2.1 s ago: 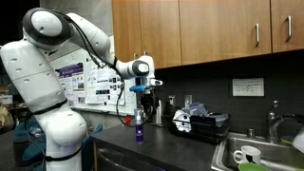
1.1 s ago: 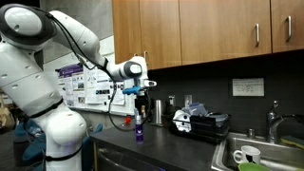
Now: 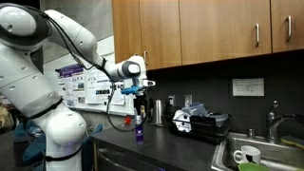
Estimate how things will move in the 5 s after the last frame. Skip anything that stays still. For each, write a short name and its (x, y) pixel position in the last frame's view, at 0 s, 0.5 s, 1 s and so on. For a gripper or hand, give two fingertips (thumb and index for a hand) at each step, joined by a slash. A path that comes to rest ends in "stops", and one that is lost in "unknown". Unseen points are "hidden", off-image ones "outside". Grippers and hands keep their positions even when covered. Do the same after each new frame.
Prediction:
gripper: (149, 116)/(140, 115) (149, 116)/(140, 115) (149, 116)/(140, 115) (149, 116)/(140, 115) (149, 116)/(140, 115) (149, 116)/(140, 115) (149, 116)/(140, 115) (149, 116)/(140, 115) (149, 117)/(140, 115) (147, 115)/(137, 115) (144, 109)/(135, 110)

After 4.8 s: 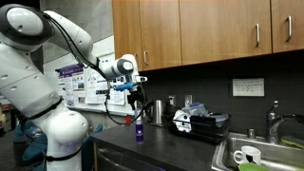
gripper: (145, 111)/(135, 112) (145, 109)/(135, 110) (144, 112)/(134, 113) (143, 111)/(133, 112) (144, 113)/(134, 113) (145, 115)/(135, 115) (145, 115)/(135, 115) (145, 116)/(136, 117) (143, 118)/(139, 118) stops

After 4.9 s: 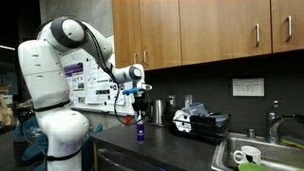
purple spray bottle: (140, 128) (140, 125) (140, 121) (141, 118) (154, 121) (165, 123) hidden hidden hidden hidden hidden
gripper: (142, 118)/(139, 118) (142, 112)/(139, 113) (142, 107)/(139, 107) (141, 107)/(138, 107) (147, 105)/(144, 105) (165, 108)/(162, 107) (166, 142)/(165, 136) (166, 115)/(164, 109) (157, 94)/(154, 91) stops

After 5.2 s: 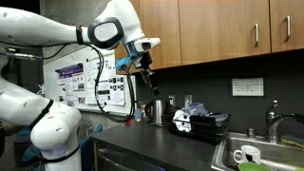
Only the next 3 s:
purple spray bottle: hidden hidden hidden (256, 166) (150, 127) (147, 126) (147, 126)
human hand: outside outside outside outside (151, 134)/(154, 128) (167, 140)/(171, 136) outside

